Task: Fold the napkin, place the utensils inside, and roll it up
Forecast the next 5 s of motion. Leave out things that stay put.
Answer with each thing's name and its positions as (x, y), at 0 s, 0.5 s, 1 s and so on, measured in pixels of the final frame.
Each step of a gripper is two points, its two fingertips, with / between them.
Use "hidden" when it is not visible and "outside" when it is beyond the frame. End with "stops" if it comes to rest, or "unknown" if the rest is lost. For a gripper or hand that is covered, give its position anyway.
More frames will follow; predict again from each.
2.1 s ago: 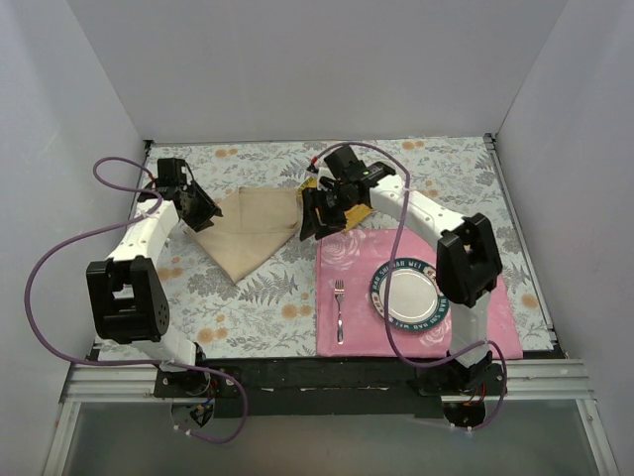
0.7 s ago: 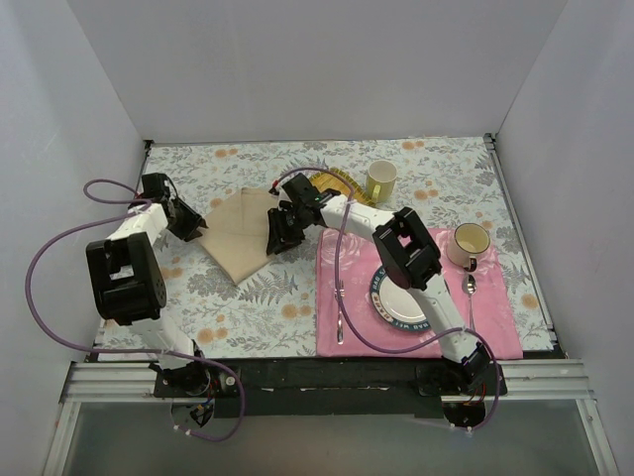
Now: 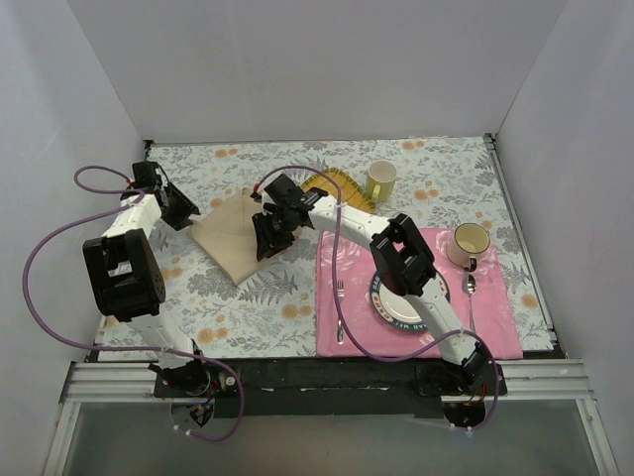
robot's left gripper: (191, 221)/(198, 213) (187, 229)/(195, 220) (182, 237)/(196, 218) (182, 258)/(190, 233) (187, 258)/(193, 233) (177, 262)/(180, 236) (175, 263)/(178, 237) (178, 268)/(182, 241) (194, 273)/(198, 246) (195, 263)/(200, 237) (189, 254)/(194, 233)
robot's right gripper: (258, 258)/(267, 256) (258, 264)/(267, 261) (252, 264)/(269, 253) (238, 281)/(248, 261) (224, 286)/(232, 266) (222, 278)/(231, 256) (218, 266)/(225, 254) (223, 259)/(224, 256) (223, 259)/(223, 259) (218, 267)/(229, 255) (229, 234)/(244, 223)

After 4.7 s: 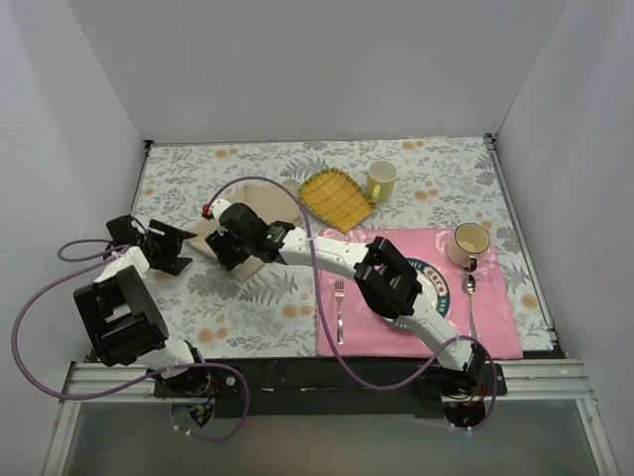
robot's left gripper: (191, 257)/(196, 235) (194, 252)/(198, 238) (200, 229)/(201, 227) (196, 231)/(203, 217) (197, 233)/(206, 217) (203, 243)/(211, 227) (201, 238)/(209, 222) (196, 234)/(204, 216) (196, 240)/(206, 220) (200, 252)/(210, 232) (202, 249)/(210, 232)
robot's right gripper: (221, 260)/(234, 248) (253, 231)/(267, 222) (257, 236)/(271, 227) (252, 239)/(265, 231) (222, 246)/(229, 242) (219, 247)/(223, 245) (218, 246)/(223, 244) (220, 242)/(226, 239) (221, 248)/(226, 245) stops

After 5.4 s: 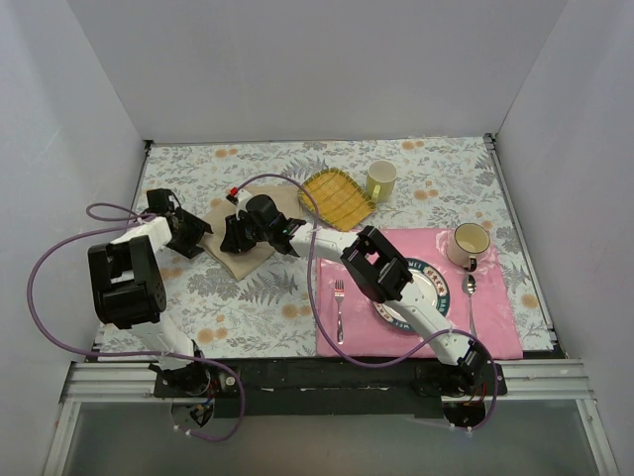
robot's left gripper: (201, 250)/(210, 234) (202, 253)/(212, 236) (207, 253)/(217, 239) (208, 257)/(222, 238) (181, 247)/(191, 224) (177, 247)/(187, 223) (177, 246)/(186, 222) (177, 246)/(185, 222) (199, 266)/(209, 242) (212, 262)/(223, 238) (212, 253)/(215, 247)
robot's right gripper: (222, 248)/(226, 246) (222, 249)/(227, 246) (222, 249)/(227, 246) (218, 255)/(230, 245) (225, 257)/(241, 238) (216, 266)/(227, 243) (223, 261)/(232, 242) (226, 256)/(232, 247) (228, 252)/(228, 252) (227, 256)/(227, 256) (227, 259)/(227, 259)

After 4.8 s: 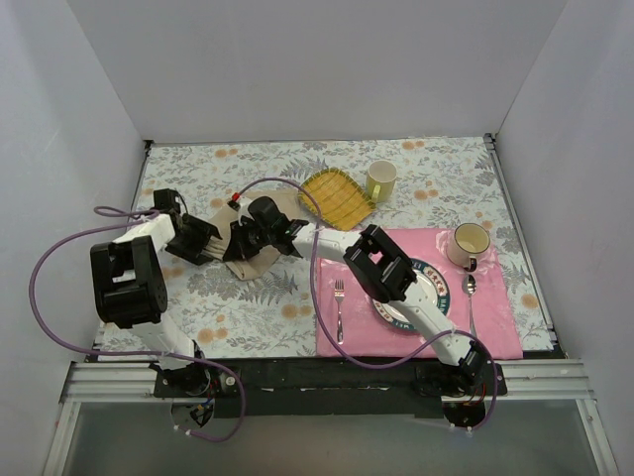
beige cloth napkin: (256, 230) (258, 233) (260, 238) (260, 238) (259, 239) (261, 249) (265, 265) stops
robot's left gripper: (211, 258)/(220, 239) (215, 252)/(217, 249) (217, 255)/(218, 252) (217, 256)/(219, 253) (218, 255)/(220, 252) (216, 258)/(218, 256) (206, 260)/(221, 244) (217, 259)/(222, 252) (234, 263)/(235, 261) (233, 269)/(234, 267) (237, 274)/(238, 273)
robot's right gripper: (227, 258)/(227, 258) (230, 259)/(230, 259) (221, 281)/(234, 262) (227, 275)/(236, 260) (235, 262)/(235, 262) (228, 272)/(228, 272) (234, 290)/(234, 290) (242, 291)/(242, 291) stops

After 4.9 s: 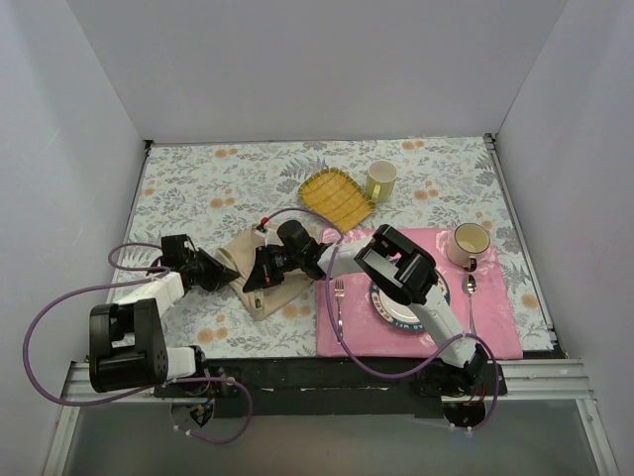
robot's right gripper: (245, 290)/(245, 290) (240, 291)/(249, 287) (246, 312)/(264, 292) (253, 310)/(268, 292) (261, 299)/(272, 289) (271, 298)/(271, 298) (249, 287)/(262, 269) (233, 298)/(241, 285) (239, 295)/(248, 280) (238, 299)/(249, 281) (242, 285)/(243, 284)

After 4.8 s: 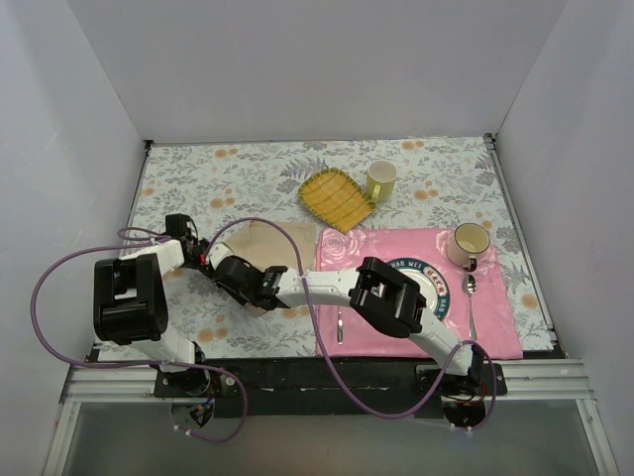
beige cloth napkin: (269, 261) (263, 266) (256, 271) (255, 272) (255, 267) (254, 262) (254, 259) (248, 269) (244, 277) stops
robot's left gripper: (240, 269)/(240, 267) (219, 249)/(225, 241) (203, 281)/(215, 264) (219, 292)/(226, 279) (223, 285)/(225, 282) (223, 285)/(225, 282) (222, 284)/(225, 281) (211, 281)/(226, 266) (210, 271)/(224, 255) (220, 280)/(230, 266) (222, 278)/(229, 265)
robot's right gripper: (240, 290)/(246, 283) (235, 285)/(235, 285) (234, 293)/(234, 293) (233, 296)/(233, 296) (231, 295)/(237, 292) (233, 314)/(242, 292) (246, 293)/(246, 293) (235, 300)/(235, 300) (227, 308)/(227, 308) (230, 308)/(230, 308) (233, 310)/(242, 302)

